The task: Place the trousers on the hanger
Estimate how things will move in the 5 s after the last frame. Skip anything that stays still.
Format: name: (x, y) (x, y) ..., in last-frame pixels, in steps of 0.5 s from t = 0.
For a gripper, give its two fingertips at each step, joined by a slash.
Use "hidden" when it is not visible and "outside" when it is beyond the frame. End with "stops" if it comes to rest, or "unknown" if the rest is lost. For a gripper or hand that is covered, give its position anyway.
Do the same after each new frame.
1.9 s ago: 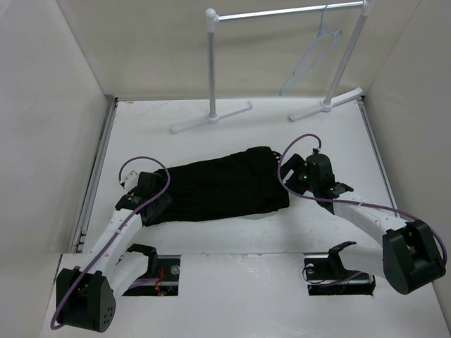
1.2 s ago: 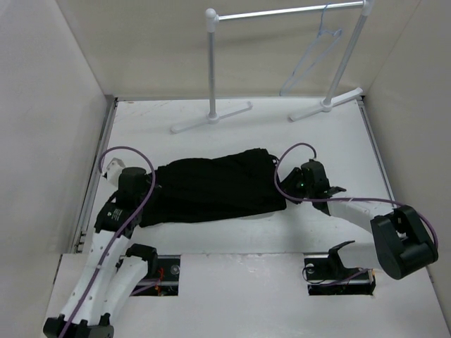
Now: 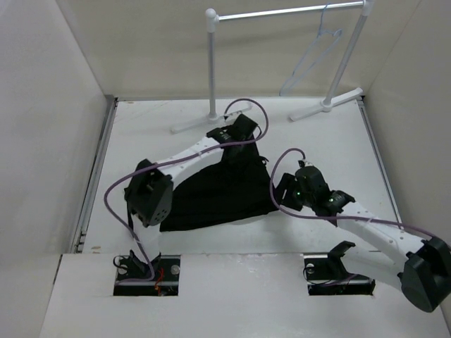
black trousers: (208, 195) (207, 195) (208, 192) (208, 192) (204, 190) (198, 188) stops
light blue wire hanger: (314, 54) (314, 54) (314, 54) (314, 54) (314, 54) (314, 54) (314, 54) (313, 54) (311, 53) (314, 45) (298, 99)
robot's left gripper: (241, 158)/(254, 155) (243, 158)/(254, 155) (245, 149)/(262, 143) (190, 192)/(202, 184) (156, 214)/(164, 202) (153, 176)/(159, 169) (174, 186)/(179, 183) (181, 193)/(186, 190) (181, 192)/(186, 189) (183, 190)/(188, 187) (205, 152)/(214, 148)
robot's right gripper: (269, 198)/(279, 201) (279, 208)/(279, 208) (278, 186)/(279, 186) (269, 201)/(269, 201) (265, 190)/(272, 195) (284, 128)/(284, 128) (300, 61)/(310, 70) (292, 64)/(297, 67) (288, 70)/(288, 70) (290, 60)/(290, 60) (282, 103)/(283, 103)

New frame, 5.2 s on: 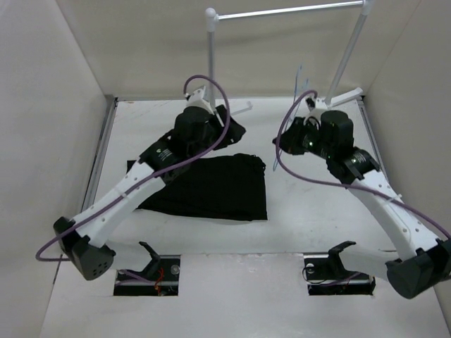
black trousers: (198, 187) (198, 187) (198, 187) (198, 187) (198, 187) (198, 187) (198, 187) (198, 187) (198, 187) (204, 188) (211, 188)
light blue wire hanger: (291, 120) (287, 156) (281, 162) (285, 164) (287, 163) (280, 167) (268, 183) (262, 194) (263, 194) (248, 191) (230, 187)
robot's left gripper: (231, 134)/(244, 130) (274, 151)/(286, 151) (284, 157)/(292, 157) (291, 159)/(294, 159) (280, 158)/(282, 158) (275, 166)/(276, 166) (258, 190)/(259, 190) (258, 194)/(260, 194) (259, 194)/(260, 194) (252, 191)/(253, 190) (229, 183)/(231, 183)
robot's right gripper: (274, 139)/(275, 139) (275, 177)/(275, 177) (275, 183)/(276, 183) (280, 186)/(281, 186) (288, 188)/(298, 191) (280, 184)/(282, 186) (275, 195)/(279, 198) (267, 192)/(273, 194) (256, 185)/(266, 188) (260, 182)/(260, 182) (272, 179)/(272, 179)

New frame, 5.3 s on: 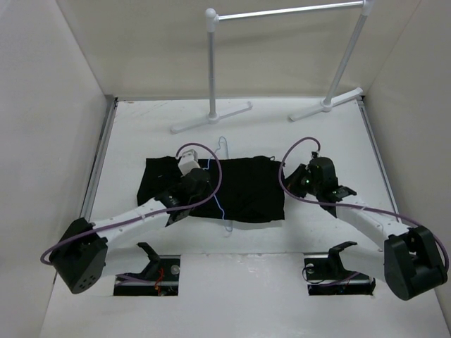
black trousers: (216, 189) (216, 191) (216, 191) (227, 188) (238, 187) (244, 189) (258, 174) (271, 146) (280, 116) (287, 103) (288, 106)
light blue wire hanger: (218, 185) (212, 187) (207, 185) (221, 165) (236, 151) (238, 157) (258, 133) (274, 100) (282, 70) (289, 56) (290, 58)
robot's left gripper: (211, 182)/(213, 181) (205, 184)/(206, 184) (200, 181)/(202, 180) (216, 159)/(218, 159) (235, 147)/(237, 148) (246, 153)/(248, 154) (234, 149)/(264, 158) (196, 144)/(224, 145) (200, 152)/(228, 150) (208, 153)/(234, 150) (216, 138)/(242, 135)
robot's right gripper: (278, 184)/(278, 184) (279, 191)/(279, 191) (279, 191)/(282, 193) (281, 159)/(292, 167) (250, 137)/(259, 140) (234, 139)/(239, 142) (250, 128)/(251, 129) (263, 64)/(264, 65) (275, 40)/(277, 42) (292, 33)/(294, 35) (293, 35)/(294, 37)

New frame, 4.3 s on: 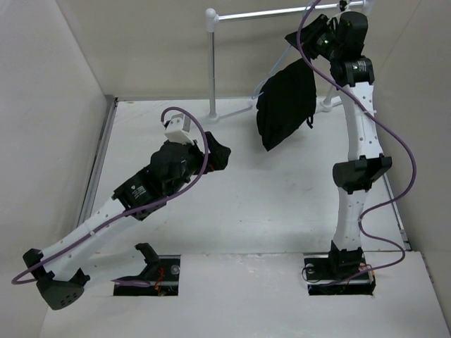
black trousers: (286, 101) (287, 105) (288, 108) (282, 118) (273, 128) (266, 138) (262, 149) (258, 153) (263, 140) (274, 114) (285, 96)
light blue wire hanger: (289, 54) (289, 57) (290, 60) (286, 72) (284, 84) (279, 97) (274, 112) (271, 117) (275, 102) (285, 74) (296, 52)
robot's left gripper: (203, 152)/(230, 149) (209, 151)/(235, 147) (235, 97)/(251, 97) (266, 87)/(280, 89) (253, 95)/(270, 97) (278, 112)/(292, 115) (281, 124)/(283, 124) (276, 126)/(278, 126) (268, 125)/(284, 129) (237, 116)/(263, 122) (203, 146)/(229, 145)
robot's right gripper: (286, 37)/(288, 39) (293, 35)/(294, 37) (293, 38)/(295, 39) (282, 53)/(284, 55) (280, 69)/(281, 69) (272, 75)/(273, 76) (272, 87)/(275, 89) (258, 108)/(264, 112) (261, 107)/(261, 107) (277, 66)/(277, 66) (290, 47)/(290, 47)

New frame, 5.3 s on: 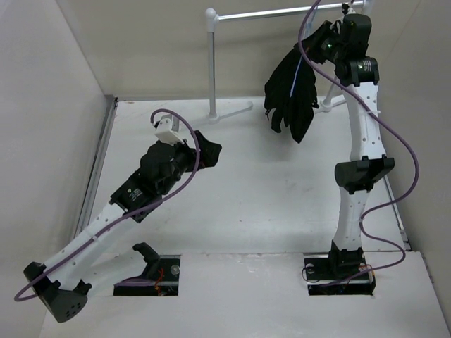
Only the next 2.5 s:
black trousers: (291, 94) (289, 99) (292, 103) (297, 101) (289, 101) (300, 103)
light blue wire hanger: (303, 51) (303, 56) (307, 63) (309, 64) (305, 62) (311, 64)
robot's left gripper: (195, 149)/(220, 146) (194, 149)/(219, 144) (192, 150)/(216, 144) (187, 159)/(211, 150) (187, 174)/(211, 165) (187, 187)/(212, 179)
robot's right gripper: (297, 45)/(297, 45) (294, 58)/(294, 58) (296, 50)/(312, 63) (313, 65)/(330, 78) (327, 125)/(344, 141) (322, 177)/(336, 195)

